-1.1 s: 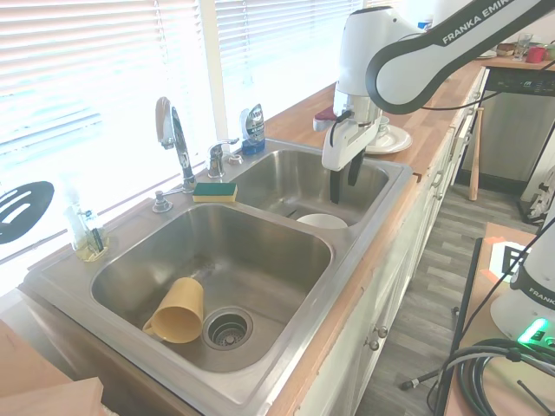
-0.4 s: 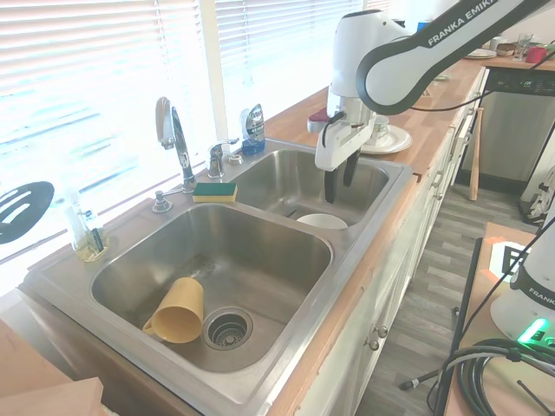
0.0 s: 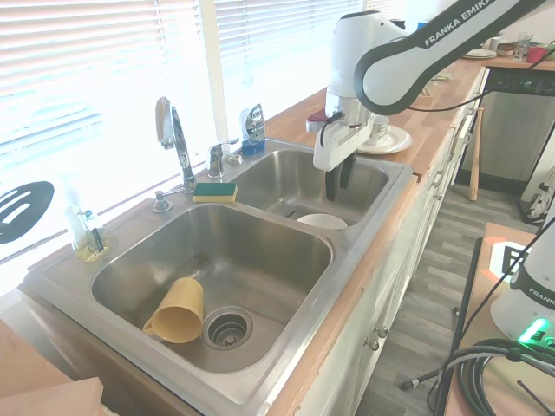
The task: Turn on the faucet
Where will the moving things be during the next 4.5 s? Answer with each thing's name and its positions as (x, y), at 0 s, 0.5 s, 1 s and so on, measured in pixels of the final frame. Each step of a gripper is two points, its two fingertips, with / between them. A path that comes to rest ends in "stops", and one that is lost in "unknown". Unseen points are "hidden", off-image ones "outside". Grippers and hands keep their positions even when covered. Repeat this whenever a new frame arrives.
gripper: (345, 189)/(333, 201) (338, 190)/(331, 197) (301, 183)/(301, 184) (260, 171)/(260, 171) (238, 166)/(238, 166) (220, 153)/(220, 153) (216, 141)/(216, 141) (218, 137)/(218, 137) (239, 157)/(239, 157) (273, 180)/(273, 180)

